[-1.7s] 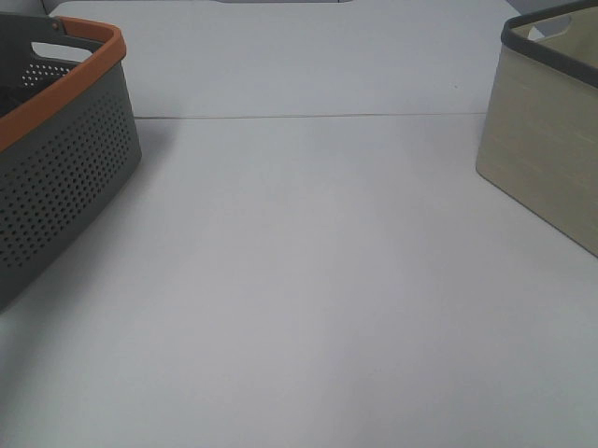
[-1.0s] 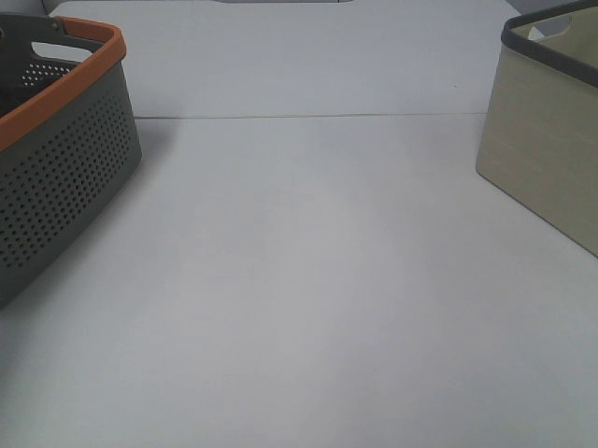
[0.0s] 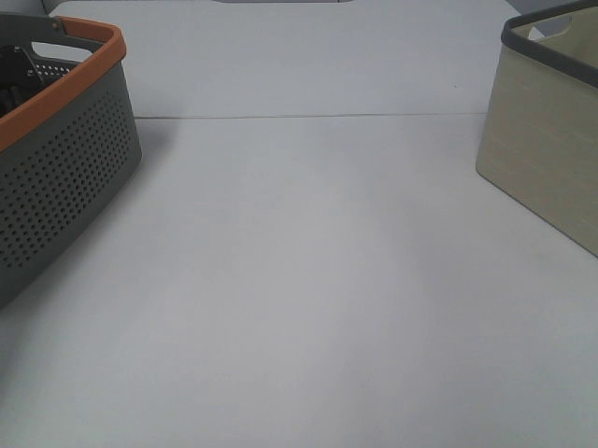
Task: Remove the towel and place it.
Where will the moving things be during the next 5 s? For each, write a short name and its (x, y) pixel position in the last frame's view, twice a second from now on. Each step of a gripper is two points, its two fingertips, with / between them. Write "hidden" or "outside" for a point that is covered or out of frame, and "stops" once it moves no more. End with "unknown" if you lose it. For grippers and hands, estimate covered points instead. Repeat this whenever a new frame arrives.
dark grey towel: (9, 101) (9, 101) (9, 101) (9, 96) (12, 84) (22, 68) (39, 53) (159, 50) (301, 75) (283, 76) (295, 82)

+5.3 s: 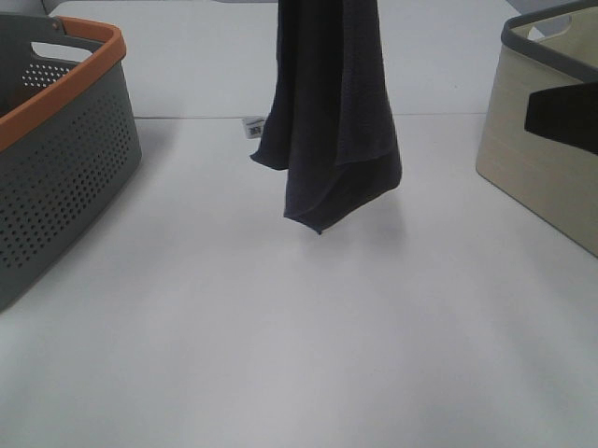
dark grey towel: (332, 91) (340, 86) (338, 83) (313, 86) (336, 86) (331, 85) (325, 84) (329, 85) (323, 88) (317, 87) (315, 84)
right gripper: (526, 116)/(534, 105) (429, 104)/(441, 95) (330, 94)/(346, 83) (259, 82)/(282, 60) (248, 61)/(268, 37) (269, 76)/(291, 49) (290, 90)/(313, 61) (315, 101)/(341, 70) (321, 115)/(345, 77) (317, 123)/(341, 84) (313, 124)/(341, 89)

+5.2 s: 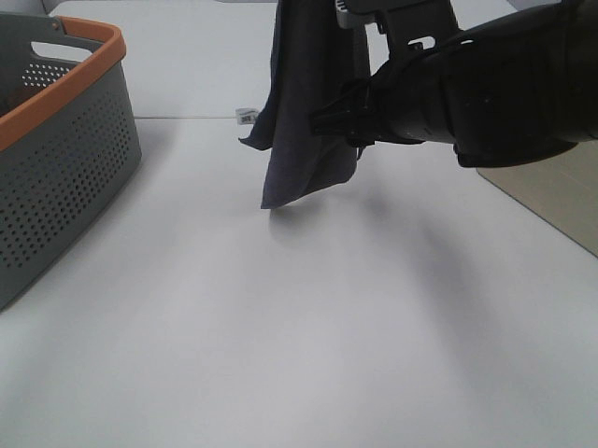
dark grey towel: (314, 82) (327, 88) (320, 86) (287, 110) (287, 127) (267, 144) (262, 147) (278, 168) (293, 158) (314, 115) (318, 85)
right gripper: (311, 124)/(341, 91) (303, 123)/(338, 94) (304, 127)/(335, 98) (300, 106)/(307, 59) (304, 176)/(294, 85) (312, 262)/(283, 160) (318, 305)/(283, 205) (349, 327)/(334, 260) (380, 238)/(381, 213) (421, 140)/(418, 131) (423, 57)/(416, 50)

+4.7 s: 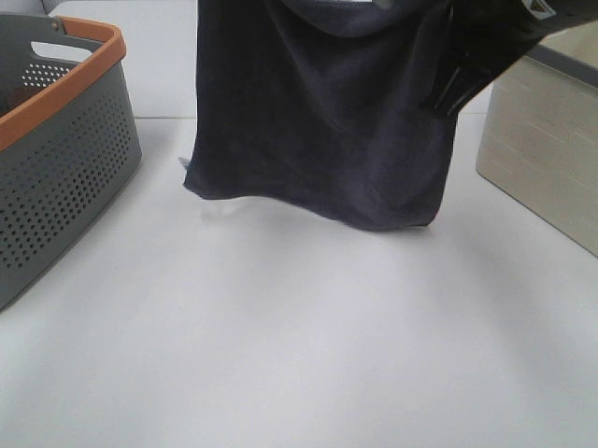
dark grey towel: (322, 98) (315, 76) (309, 49) (321, 39) (325, 56) (325, 68) (328, 118) (332, 179) (336, 239) (332, 253) (328, 265)
left gripper: outside outside outside outside outside (254, 6)/(261, 7) (238, 74)/(245, 75) (218, 159)/(225, 161) (198, 245)/(206, 247) (179, 245)/(212, 262) (163, 230)/(219, 259)
right gripper: (435, 113)/(430, 105) (415, 38)/(408, 32) (395, 8)/(390, 4) outside (407, 8)/(401, 5) (399, 14)/(392, 9) (419, 97)/(412, 93) (447, 199)/(439, 196) (475, 301)/(466, 300) (488, 305)/(448, 315) (499, 291)/(432, 309)

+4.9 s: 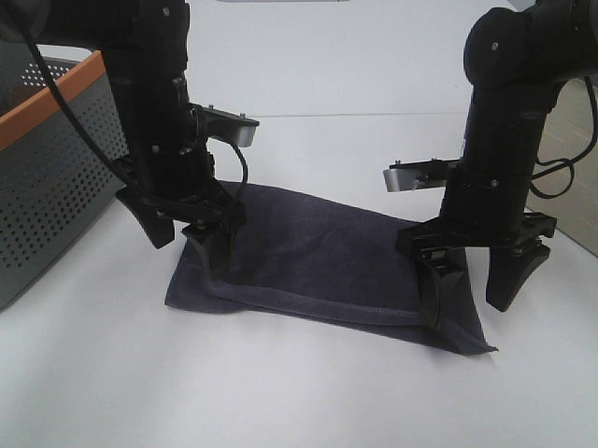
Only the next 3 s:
left gripper: (163, 245)/(217, 275) (158, 128)/(225, 151) (2, 22)/(86, 24) outside outside outside outside
right gripper: (499, 309)/(433, 328) (504, 178)/(434, 190) (596, 45)/(555, 54) outside outside outside outside

